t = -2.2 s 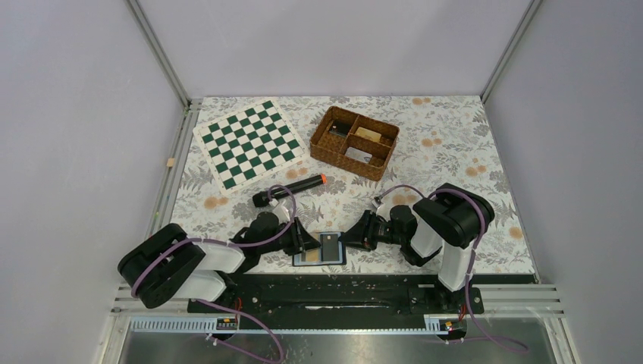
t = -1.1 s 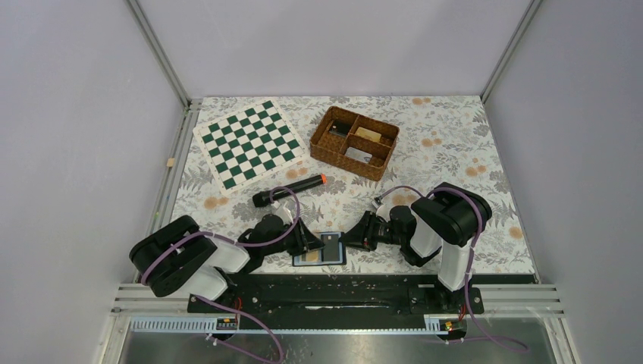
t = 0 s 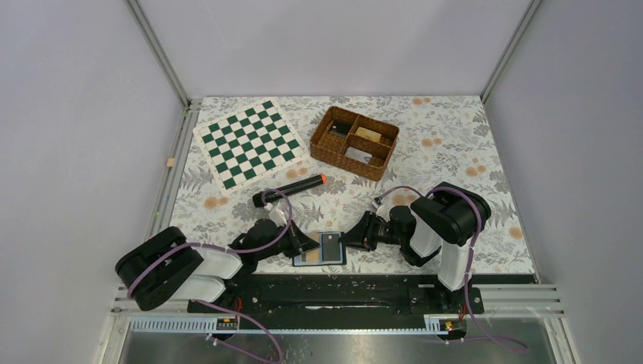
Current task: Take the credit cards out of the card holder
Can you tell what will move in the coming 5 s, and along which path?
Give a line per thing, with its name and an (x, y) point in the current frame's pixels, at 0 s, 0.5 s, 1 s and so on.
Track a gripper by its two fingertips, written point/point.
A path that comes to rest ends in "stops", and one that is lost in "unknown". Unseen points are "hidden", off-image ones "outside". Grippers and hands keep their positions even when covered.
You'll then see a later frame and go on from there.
robot's left gripper: (319, 244)/(319, 244) (316, 244)/(318, 244) (319, 244)/(324, 243) (323, 244)/(327, 243) stops

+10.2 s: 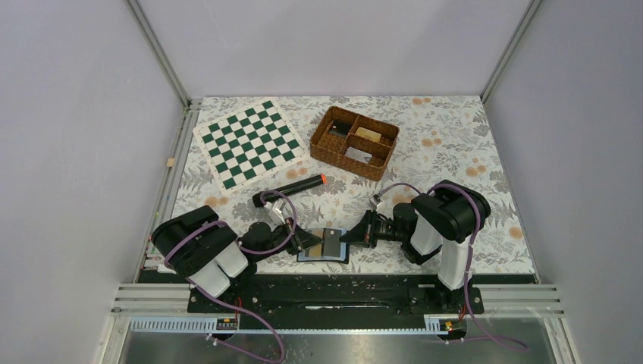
robot's left gripper: (323, 238)/(323, 238) (315, 232)/(315, 231) (307, 253)/(307, 253) (315, 255)/(315, 255) (318, 256)/(318, 256) (325, 252)/(325, 252) (323, 253)/(324, 250) (321, 252)/(323, 250) (315, 238)/(320, 236) (313, 245)/(320, 243) (316, 244)/(323, 242)

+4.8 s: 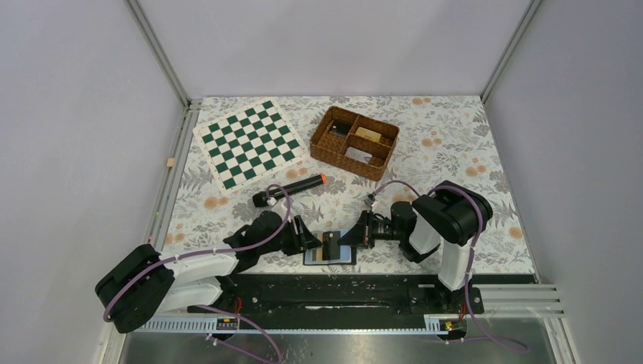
black credit card: (331, 245) (330, 245) (330, 244) (330, 244) (330, 244) (323, 242) (313, 237) (309, 236) (314, 236) (326, 242) (335, 233)
robot's left gripper: (314, 246)/(322, 244) (316, 242)/(323, 240) (322, 243)/(328, 242) (325, 245)/(327, 245) (326, 245)/(328, 244) (323, 241)/(323, 241) (310, 237)/(310, 237) (306, 232)/(306, 232) (308, 235)/(308, 235) (324, 242)/(324, 242) (327, 242)/(327, 242)
robot's right gripper: (338, 242)/(338, 242) (337, 241)/(337, 241) (337, 240)/(337, 240) (337, 242)/(337, 242) (337, 242)/(337, 242) (336, 240)/(337, 241) (340, 238)/(341, 239) (343, 235)/(347, 243) (353, 216)/(362, 221) (339, 233)/(346, 234) (331, 237)/(331, 237)

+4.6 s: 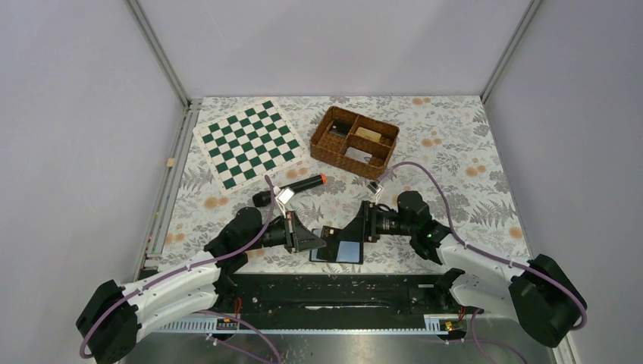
black credit card: (329, 243) (337, 230) (350, 216) (378, 203) (406, 191) stops
robot's left gripper: (326, 242)/(326, 242) (327, 242)/(328, 242) (314, 236)/(327, 240) (294, 227)/(315, 235) (302, 239)/(318, 251) (307, 239)/(320, 253) (299, 235)/(321, 232) (307, 247)/(320, 243) (318, 244)/(326, 243) (320, 252)/(326, 251) (316, 249)/(320, 248)
robot's right gripper: (336, 237)/(341, 237) (330, 236)/(330, 236) (353, 212)/(353, 212) (408, 198)/(408, 198) (414, 185)/(415, 185) (420, 183)/(431, 193) (386, 218)/(395, 224) (349, 240)/(356, 242) (333, 241)/(339, 243) (338, 242)/(343, 243) (340, 243)/(345, 244)

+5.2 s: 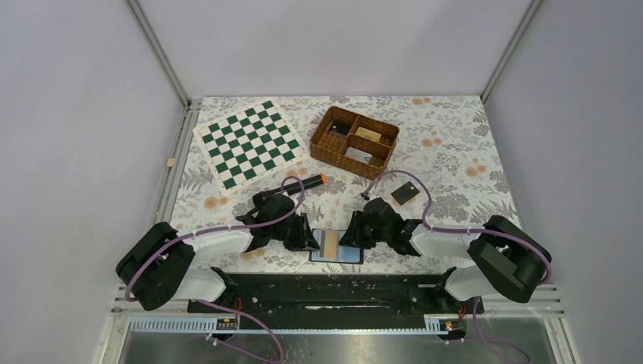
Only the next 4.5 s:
robot's left gripper: (316, 248)/(319, 247) (316, 249)/(319, 248) (319, 252)/(321, 251) (322, 253)/(324, 252) (325, 248)/(328, 247) (326, 248)/(328, 247) (329, 249)/(330, 249) (330, 248)/(332, 248) stops

